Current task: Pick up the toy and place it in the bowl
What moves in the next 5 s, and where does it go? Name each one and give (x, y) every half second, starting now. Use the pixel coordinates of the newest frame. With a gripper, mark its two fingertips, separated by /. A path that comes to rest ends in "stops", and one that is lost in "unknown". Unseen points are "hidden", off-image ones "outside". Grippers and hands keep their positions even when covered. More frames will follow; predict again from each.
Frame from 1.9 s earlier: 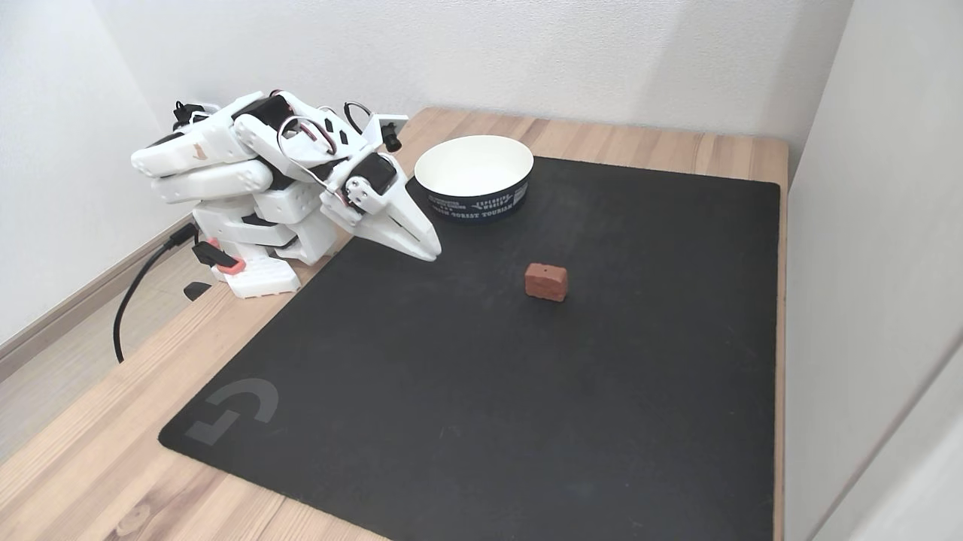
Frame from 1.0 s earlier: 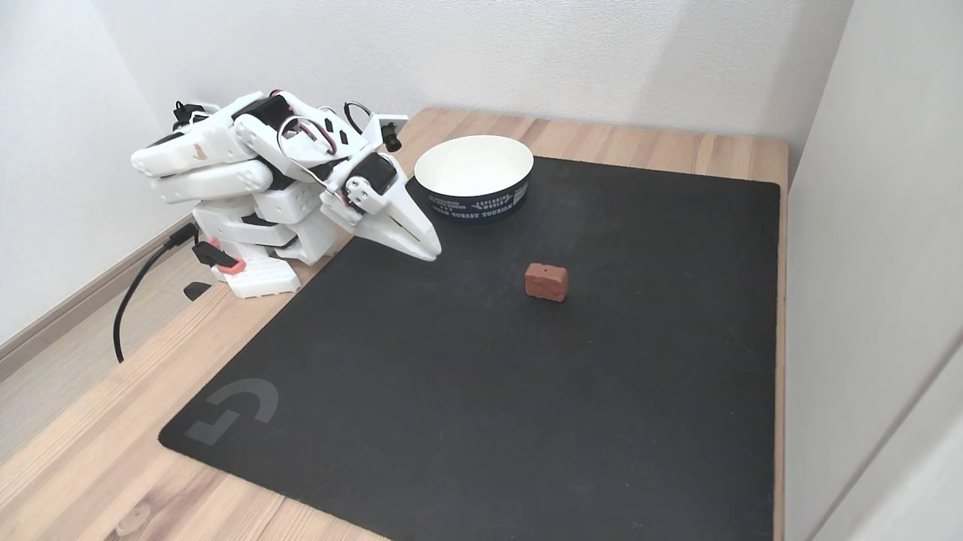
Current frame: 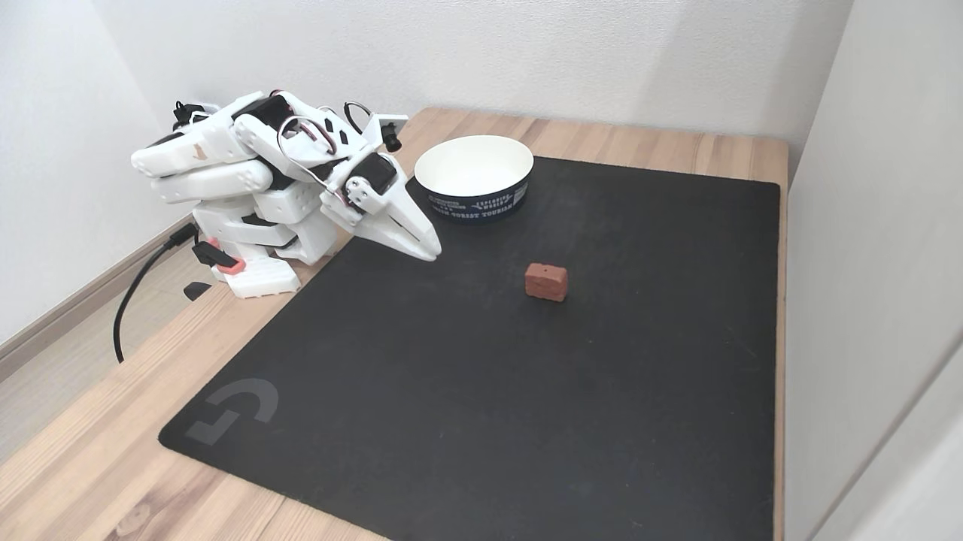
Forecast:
gripper: (435, 261)/(435, 260) (435, 261)/(435, 260) (426, 241)/(426, 241) (494, 198)/(495, 198) (523, 217)/(524, 217) (543, 239)/(544, 239) (538, 255)/(538, 255) stops

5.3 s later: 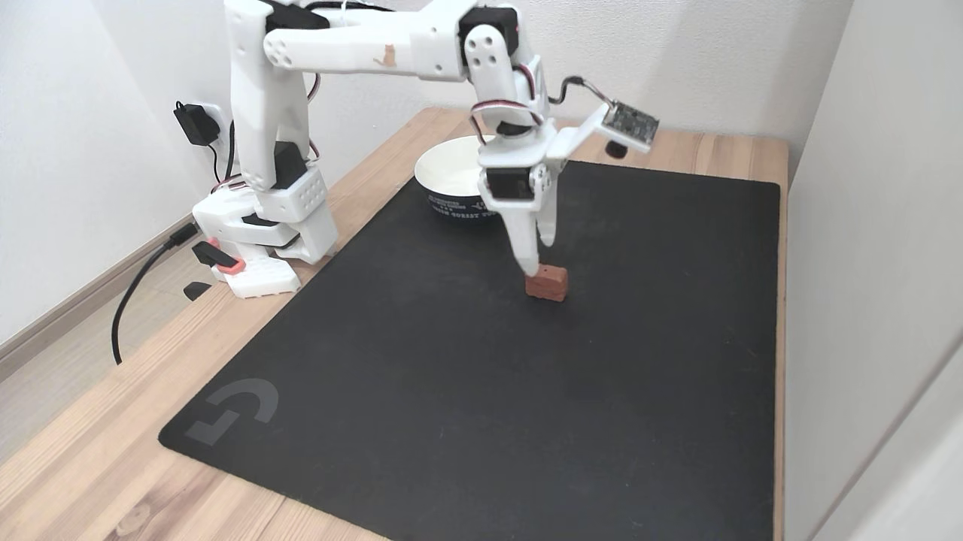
small red-brown toy brick: (546, 283) (546, 283) (546, 283) (546, 283) (546, 283) (546, 283) (550, 279) (538, 191) (508, 125) (457, 120) (474, 151)
gripper: (548, 251)/(539, 267) (547, 258)/(535, 279) (546, 260)/(535, 280) (549, 273)/(539, 293) (556, 293)/(547, 313) (549, 291)/(540, 311) (547, 293)/(545, 297) (556, 203)/(556, 206) (530, 111)/(531, 114) (466, 129)/(468, 131) (461, 166)/(462, 168)

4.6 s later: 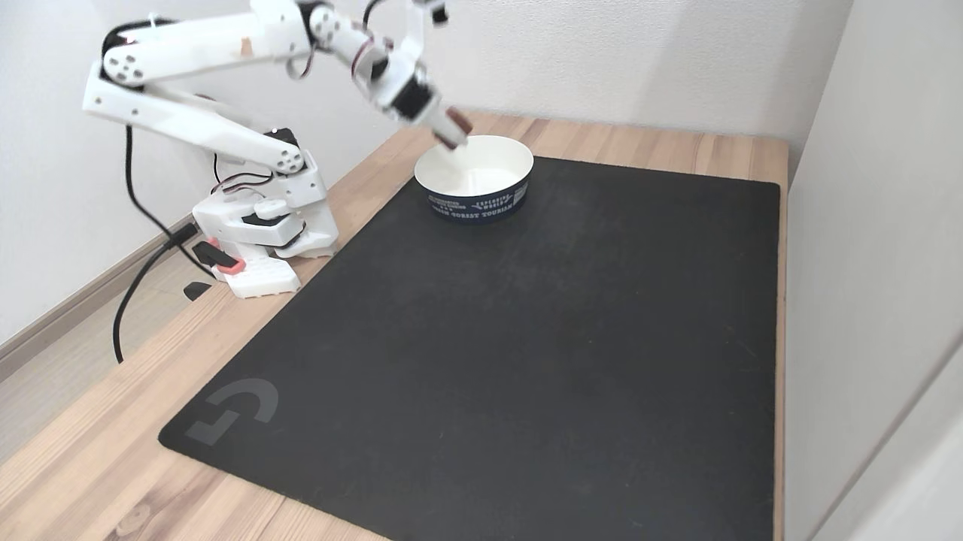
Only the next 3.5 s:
small red-brown toy brick: (453, 128) (480, 157) (501, 180) stops
gripper: (462, 138)/(464, 140) (461, 167)/(464, 173) (468, 160)/(471, 167) (502, 131)/(502, 131) (452, 228)/(452, 228) (433, 263)/(434, 262) stops

